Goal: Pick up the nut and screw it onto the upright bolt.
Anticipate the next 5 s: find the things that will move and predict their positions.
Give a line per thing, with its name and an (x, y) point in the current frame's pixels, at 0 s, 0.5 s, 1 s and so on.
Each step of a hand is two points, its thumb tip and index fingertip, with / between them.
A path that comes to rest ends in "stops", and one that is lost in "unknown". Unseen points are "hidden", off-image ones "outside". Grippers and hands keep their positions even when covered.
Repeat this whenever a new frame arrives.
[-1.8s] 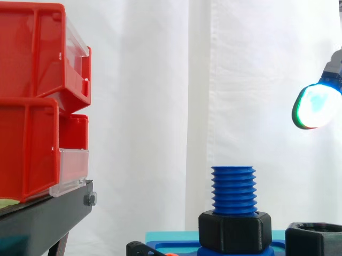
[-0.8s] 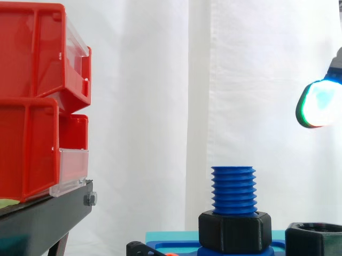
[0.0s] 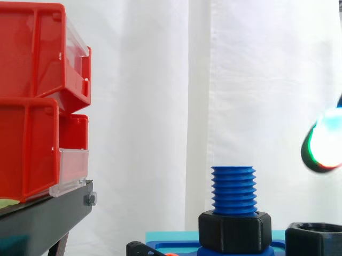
five-fingered robot hand: (341, 160)/(317, 167) (341, 176)/(310, 182) (341, 179)/(295, 182) (341, 187)/(293, 191) (341, 196)/(290, 200) (341, 183)/(282, 187) (341, 170)/(276, 174) (341, 180)/(283, 182) (341, 185)/(285, 187) (341, 192)/(288, 192) (341, 200)/(292, 197)

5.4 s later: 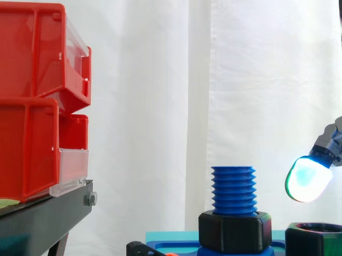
black hex nut: (324, 244) (324, 244) (324, 244) (324, 244) (324, 244) (326, 245) (328, 246) (326, 246) (325, 241) (325, 220) (326, 199)
five-fingered robot hand: (341, 203)/(296, 198) (341, 214)/(296, 208) (341, 224)/(297, 218) (341, 233)/(298, 225) (341, 237)/(298, 226) (341, 240)/(307, 234) (341, 243)/(316, 241) (341, 242)/(316, 241) (341, 237)/(316, 238) (341, 216)/(314, 222) (341, 195)/(313, 207)

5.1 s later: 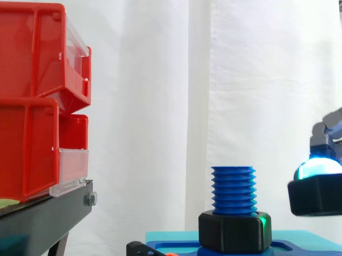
black hex nut: (326, 195) (296, 149) (267, 103) (241, 75) (229, 116) (229, 122) (227, 126) (227, 131) (227, 145) (226, 156) (224, 159)
five-fingered robot hand: (341, 190)/(313, 204) (317, 142)/(283, 163) (292, 93)/(253, 122) (269, 63)/(227, 96) (260, 108)/(219, 131) (259, 114)/(218, 135) (256, 119)/(216, 139) (256, 124)/(216, 144) (257, 138)/(215, 157) (257, 148)/(212, 166) (255, 149)/(208, 166)

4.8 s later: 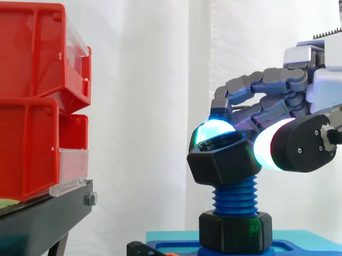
black hex nut: (224, 158) (224, 159) (225, 159) (226, 159) (227, 159) (227, 159) (227, 159) (227, 159) (227, 159) (229, 157) (230, 155)
five-fingered robot hand: (255, 149)/(208, 166) (255, 149)/(208, 166) (256, 149)/(210, 170) (258, 149)/(213, 176) (259, 150)/(215, 180) (260, 151)/(216, 182) (260, 152)/(216, 184) (260, 153)/(216, 184) (260, 155)/(216, 185) (262, 162)/(216, 189) (263, 170)/(217, 193)

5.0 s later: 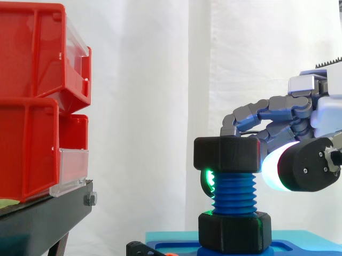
black hex nut: (230, 155) (228, 158) (228, 158) (228, 158) (235, 164) (237, 165) (238, 165) (236, 166) (234, 166) stops
five-fingered robot hand: (263, 170)/(217, 193) (265, 179)/(212, 192) (269, 171)/(202, 187) (261, 111)/(183, 164) (249, 121)/(189, 160) (248, 124)/(190, 161) (245, 124)/(198, 165) (258, 86)/(216, 145) (270, 48)/(234, 125) (281, 0)/(223, 84) (255, 3)/(173, 81)

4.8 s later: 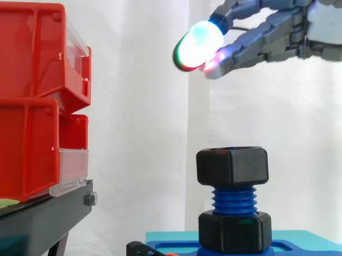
five-fingered robot hand: (262, 0)/(184, 67) (244, 6)/(157, 102) (246, 36)/(166, 138) (244, 50)/(172, 154) (243, 62)/(184, 159) (246, 93)/(207, 165) (256, 109)/(246, 180) (274, 23)/(230, 92) (252, 14)/(185, 89) (244, 30)/(163, 111) (243, 45)/(149, 132)

